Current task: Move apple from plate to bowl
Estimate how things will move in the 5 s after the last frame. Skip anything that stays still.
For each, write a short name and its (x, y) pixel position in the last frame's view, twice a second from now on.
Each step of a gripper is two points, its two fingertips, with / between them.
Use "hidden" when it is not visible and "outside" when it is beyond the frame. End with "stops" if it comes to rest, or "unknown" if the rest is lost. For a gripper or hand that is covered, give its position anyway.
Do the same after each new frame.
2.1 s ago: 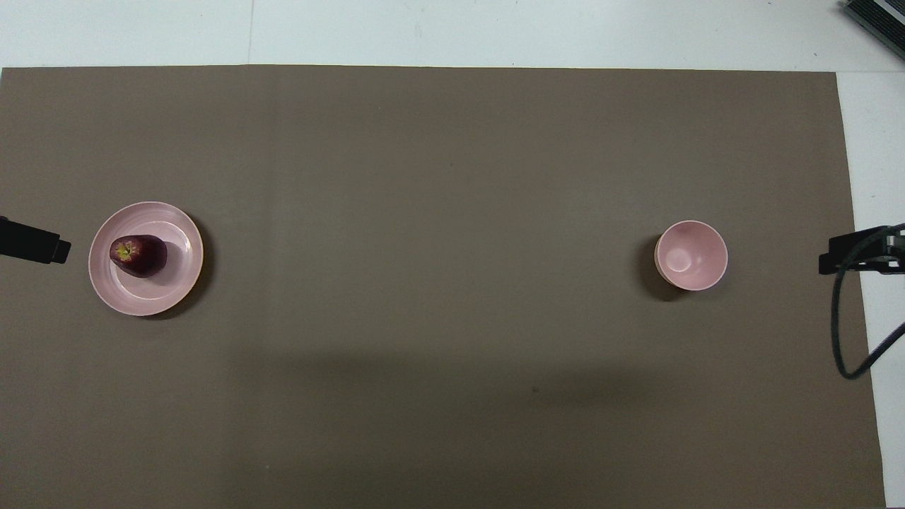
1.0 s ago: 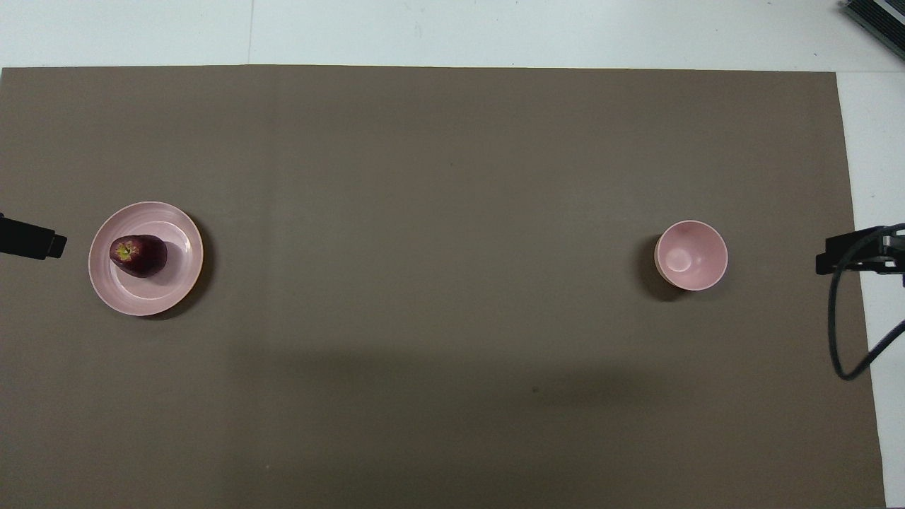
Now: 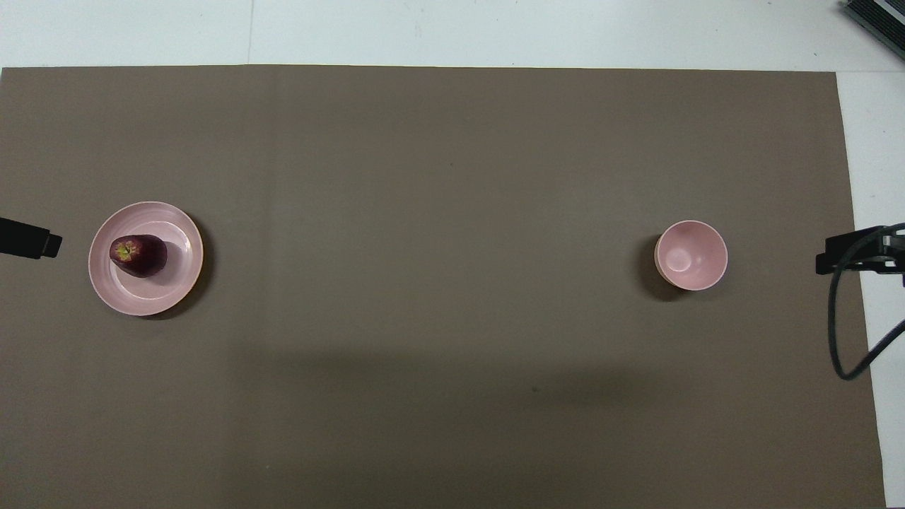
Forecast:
robot's left gripper: (47, 245)/outside (47, 245)/outside (47, 245)/outside (46, 245)/outside (46, 245)/outside (46, 245)/outside (47, 248)/outside (81, 247)/(13, 234) (115, 268)/(58, 259) (151, 257)/(98, 248) (155, 253)/(104, 245)

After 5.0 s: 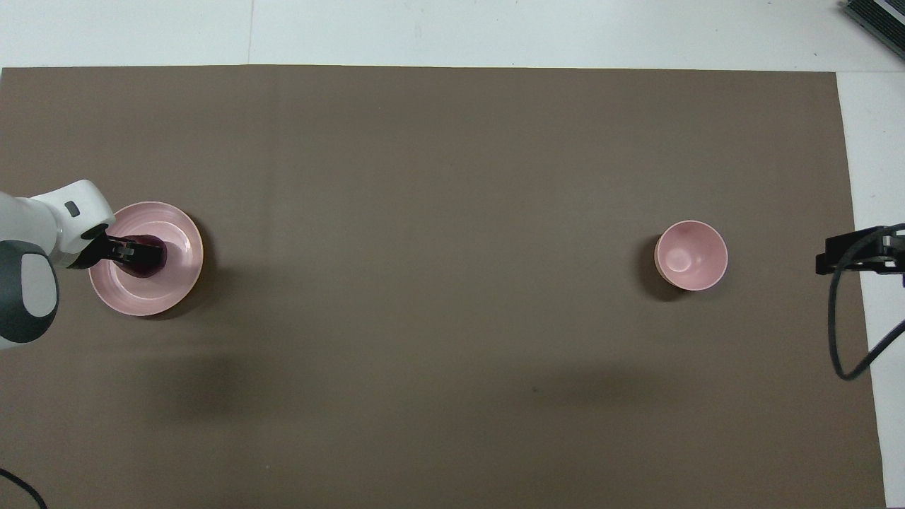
dark red apple: (139, 255) (141, 255) (142, 253) (139, 245) (159, 246) (241, 248) (293, 243) (344, 227) (380, 221) (395, 227) (411, 233)
robot's left gripper: (155, 253)/(104, 245) (155, 254)/(119, 248) (153, 256)/(119, 249) (147, 237)/(113, 233) (187, 239)/(162, 241) (267, 241)/(245, 247) (319, 225)/(298, 236) (371, 208)/(346, 219) (402, 218)/(375, 229) (419, 222)/(391, 234) (426, 224)/(397, 236)
robot's right gripper: outside/(826, 264) outside/(826, 264) outside/(826, 264) outside/(824, 257) (754, 249)/(691, 237) (569, 264)/(527, 224) (466, 255)/(461, 190) (431, 246)/(437, 178) (403, 260)/(410, 191) (389, 258)/(393, 208) (396, 260)/(398, 212)

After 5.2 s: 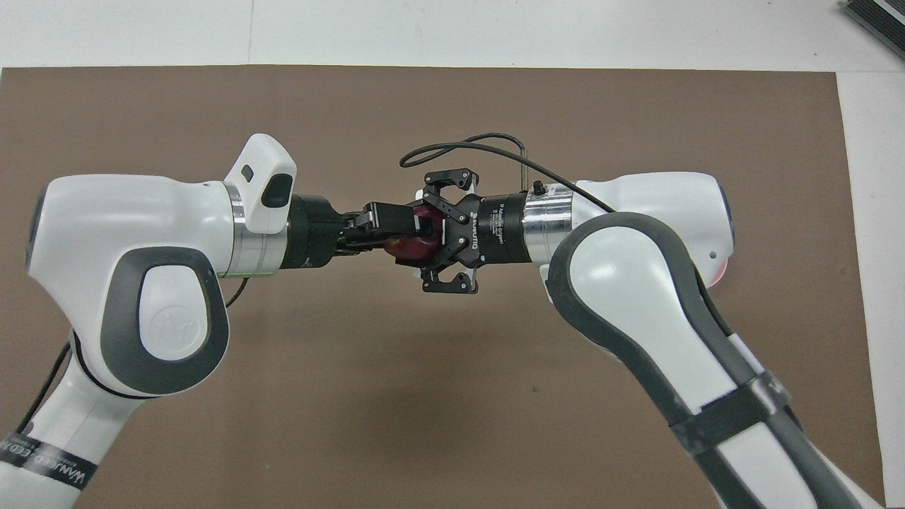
dark red apple: (416, 235) (462, 238) (572, 267) (626, 262) (689, 256) stops
robot's left gripper: (428, 223)/(397, 236) (416, 218)/(373, 235) (364, 251)/(308, 242) (295, 233)/(232, 220) (203, 216)/(131, 210) (139, 218)/(58, 209) (131, 227)/(50, 214) stops
robot's right gripper: (402, 260)/(402, 212) (466, 270)/(456, 226) (613, 278)/(580, 256) (732, 255)/(694, 250) (718, 262)/(681, 257) (707, 265)/(672, 261) (727, 252)/(674, 245) (808, 239)/(739, 229) (898, 282)/(811, 271) (886, 283)/(801, 274) (887, 284)/(803, 274)

